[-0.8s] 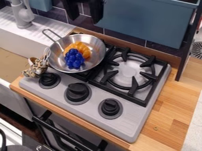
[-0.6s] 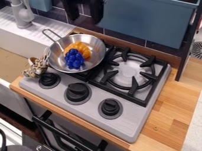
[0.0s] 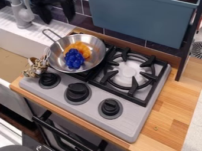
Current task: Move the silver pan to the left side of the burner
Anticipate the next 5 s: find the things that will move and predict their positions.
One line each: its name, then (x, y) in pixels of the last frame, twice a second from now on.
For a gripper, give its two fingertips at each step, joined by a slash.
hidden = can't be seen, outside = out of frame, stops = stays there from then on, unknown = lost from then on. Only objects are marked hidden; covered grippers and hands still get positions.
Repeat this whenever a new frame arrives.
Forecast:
silver pan: (76, 53) (76, 53) (76, 53) (76, 53) (76, 53) (81, 53) (89, 52) (98, 58) (110, 61) (120, 62) (122, 63)
orange toy croissant: (77, 51) (77, 51) (77, 51) (77, 51) (77, 51) (82, 51) (88, 50) (97, 56) (109, 58) (118, 59) (120, 59)
blue toy grapes: (74, 59) (74, 59) (74, 59) (74, 59) (74, 59) (81, 59) (90, 58) (98, 65) (110, 68) (119, 69) (121, 70)
leopard-print plush toy: (36, 67) (36, 67) (36, 67) (36, 67) (36, 67) (37, 67) (37, 67) (38, 67) (41, 66) stops
black robot gripper: (48, 23)/(71, 20) (32, 24)/(55, 15) (31, 32)/(50, 18) (40, 38)/(57, 25) (50, 47)/(66, 35) (55, 51)/(65, 42) (61, 52)/(68, 46) (68, 55)/(77, 47) (79, 58)/(88, 49) (88, 58)/(97, 50) (89, 60)/(101, 50)

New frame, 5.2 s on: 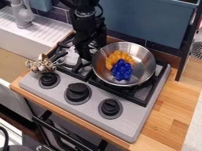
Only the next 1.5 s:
black robot gripper: (89, 61)/(102, 49) (76, 42)/(92, 29) (53, 26)/(78, 15) (43, 14)/(66, 10)

